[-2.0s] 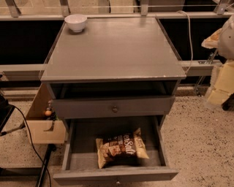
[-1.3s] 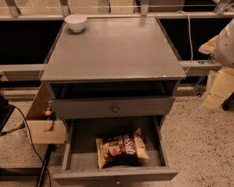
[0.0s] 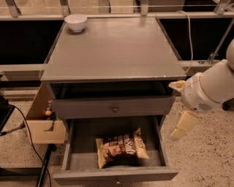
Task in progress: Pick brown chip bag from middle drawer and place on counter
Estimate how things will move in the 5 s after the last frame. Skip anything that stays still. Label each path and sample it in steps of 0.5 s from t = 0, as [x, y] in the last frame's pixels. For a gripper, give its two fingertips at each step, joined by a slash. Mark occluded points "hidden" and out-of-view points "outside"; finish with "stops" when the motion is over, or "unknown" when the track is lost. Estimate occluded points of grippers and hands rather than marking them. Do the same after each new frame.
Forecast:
robot gripper: [169, 85]/[170, 138] [162, 95]/[164, 146] [161, 100]/[163, 150] [155, 107]/[157, 157] [148, 113]/[151, 161] [140, 116]/[145, 162] [138, 117]/[142, 162] [136, 117]/[141, 161] [134, 119]/[140, 161] [132, 122]/[138, 163] [131, 126]/[137, 165]

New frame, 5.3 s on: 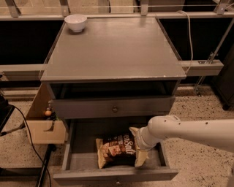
robot gripper: [129, 128]/[136, 166] [127, 128]/[133, 165] [124, 128]/[130, 164] [123, 129]/[128, 163] [123, 131]/[129, 163] [123, 132]/[129, 162] [125, 137]/[127, 157] [125, 139]/[126, 154] [125, 139]/[126, 152] [126, 138]/[127, 151] [126, 137]/[127, 150]

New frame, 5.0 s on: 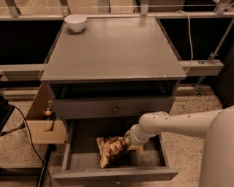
brown chip bag: [119, 148] [120, 143] [121, 139] [121, 138] [122, 134] [126, 124] [132, 114] [132, 111] [132, 108] [134, 90] [133, 72]
robot gripper: [126, 137]/[127, 150] [127, 131]/[129, 145] [129, 126]/[131, 140] [129, 124]/[131, 138] [130, 119]/[133, 134] [135, 108]/[137, 125] [141, 98]/[142, 117] [141, 95]/[142, 113] [141, 92]/[142, 110] [144, 72]/[144, 92] [143, 52]/[143, 73]

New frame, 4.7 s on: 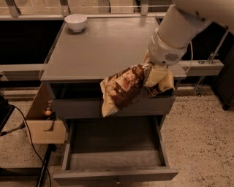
brown chip bag: [135, 84] [132, 66] [125, 47] [120, 43] [119, 42] [118, 43] [118, 44] [117, 49] [116, 55] [115, 58] [115, 60]
robot gripper: [145, 66]/[145, 86] [142, 45]/[142, 66] [135, 26]/[135, 49] [129, 23]/[130, 44] [129, 23]/[129, 43] [130, 27]/[128, 45] [131, 31]/[126, 47] [129, 36]/[125, 53] [128, 42]/[124, 58] [127, 46]/[123, 63] [127, 47]/[123, 64]

